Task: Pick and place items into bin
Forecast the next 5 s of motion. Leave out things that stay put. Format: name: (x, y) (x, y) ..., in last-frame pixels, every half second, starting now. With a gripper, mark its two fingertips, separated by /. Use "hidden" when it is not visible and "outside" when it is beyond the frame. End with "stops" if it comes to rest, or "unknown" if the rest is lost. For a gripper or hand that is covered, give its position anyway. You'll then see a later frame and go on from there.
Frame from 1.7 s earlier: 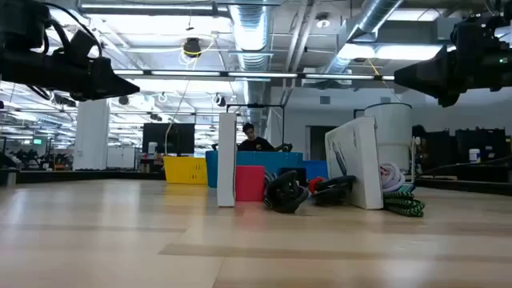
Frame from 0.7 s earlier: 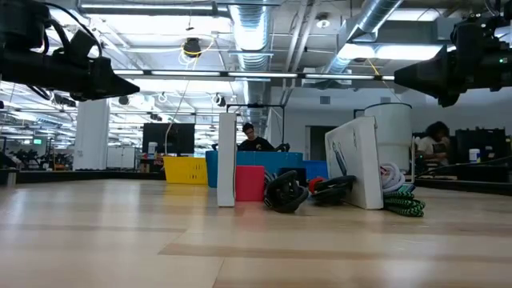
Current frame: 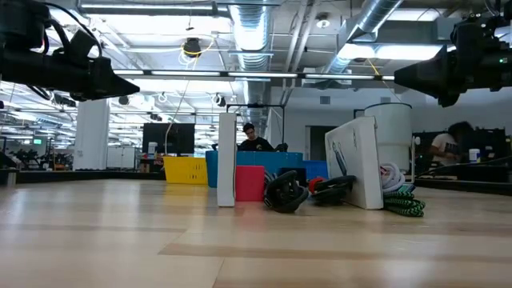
robot's right gripper: (394, 76)/(394, 81) (394, 76)/(394, 81) (394, 76)/(394, 81) (394, 76)/(394, 81) (394, 76)/(394, 81) (397, 54)/(396, 63) outside/(425, 4) outside (355, 8)/(356, 17) (329, 18)/(334, 32) (333, 38)/(345, 59)

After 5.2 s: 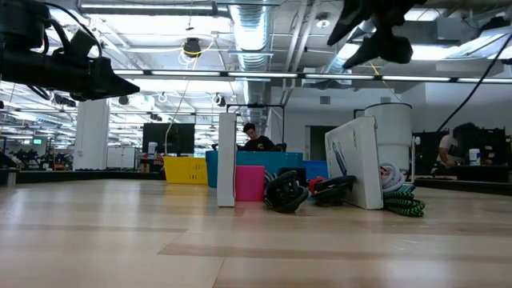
robot's right gripper: (329, 48)/(343, 70) (331, 76)/(349, 98) (348, 77)/(371, 100) (334, 58)/(358, 79) (322, 71)/(348, 86) (320, 93)/(347, 104) (323, 97)/(351, 107) (323, 97)/(351, 106) (322, 118)/(349, 126) (326, 125)/(352, 131) (323, 126)/(349, 131)

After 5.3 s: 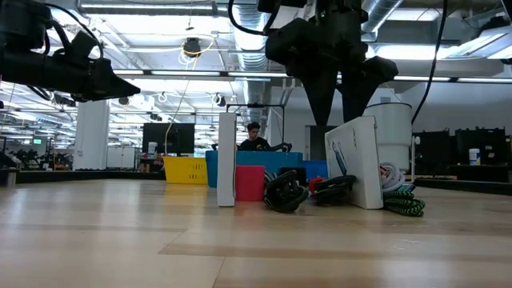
white box with cable picture: (354, 163) (354, 163) (354, 163) (354, 163) (354, 163) (354, 163) (354, 163) (355, 153) (356, 140) (357, 126) (330, 91)
slim white box: (226, 160) (226, 160) (226, 160) (226, 160) (226, 160) (226, 160) (226, 160) (201, 170) (170, 183) (138, 195) (138, 195)
pink binder clip: (249, 183) (249, 183) (249, 183) (249, 183) (249, 183) (249, 183) (249, 183) (244, 183) (237, 183) (231, 182) (231, 182)
coiled white cable: (386, 178) (386, 178) (386, 178) (386, 178) (386, 178) (386, 178) (386, 178) (389, 182) (392, 187) (394, 192) (392, 194)
green and black braided cord: (401, 203) (401, 203) (401, 203) (401, 203) (401, 203) (401, 203) (401, 203) (420, 203) (443, 203) (466, 202) (466, 202)
robot's right gripper: (323, 126)/(349, 131) (323, 126)/(349, 131) (328, 134)/(353, 138) (327, 134)/(352, 138) (327, 134)/(352, 138) (329, 134)/(350, 138) (330, 134)/(348, 137) (346, 184)/(360, 183) (349, 179)/(353, 178) (337, 144)/(340, 145) (315, 105)/(319, 105)

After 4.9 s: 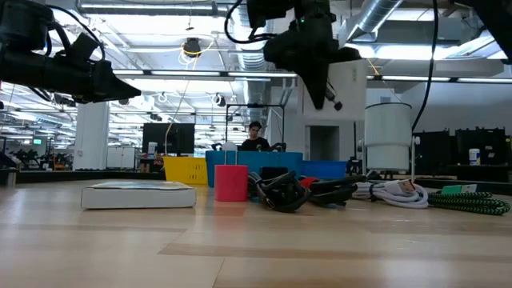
white box with cable picture: (333, 90) (322, 99) (322, 111) (320, 115) (319, 116) (319, 117) (325, 127) (325, 130) (318, 139) hidden hidden
robot's right gripper: (321, 108)/(325, 108) (316, 113)/(319, 113) (313, 120)/(316, 120) (312, 124)/(315, 124) (310, 124)/(313, 124) (310, 123)/(313, 124) (317, 138)/(320, 139) (316, 139)/(319, 139) (311, 138)/(317, 139) stops

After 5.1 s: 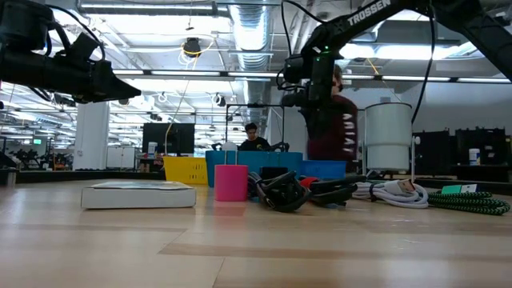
robot's left gripper: (134, 95)/(140, 94) (134, 95)/(140, 94) (134, 96)/(140, 94) (134, 95)/(140, 94) (134, 95)/(140, 94) (134, 95)/(139, 95) (135, 97)/(141, 92) (143, 92)/(145, 79) (141, 90)/(144, 79) (137, 112)/(144, 106) (142, 114)/(148, 107)
robot's right gripper: (311, 138)/(316, 139) (302, 117)/(306, 116) (303, 32)/(307, 32) (313, 50)/(316, 51) (335, 56)/(336, 59) (370, 57)/(368, 60) (380, 72)/(378, 75) (376, 75)/(374, 78) (369, 80)/(368, 82) stops

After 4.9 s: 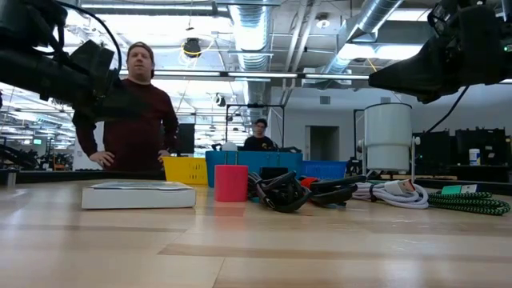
robot's left gripper: (142, 114)/(148, 107) (139, 117)/(146, 111) (146, 115)/(146, 105) (132, 137)/(122, 134) (132, 151)/(120, 150) (132, 179)/(117, 183) (141, 174)/(125, 182) (145, 151)/(124, 154) (126, 158)/(99, 168) (140, 134)/(113, 142) (144, 125)/(122, 122)
robot's right gripper: (369, 80)/(368, 82) (369, 81)/(368, 83) (369, 81)/(368, 83) (369, 84)/(368, 87) (370, 89)/(369, 92) (371, 92)/(370, 94) stops

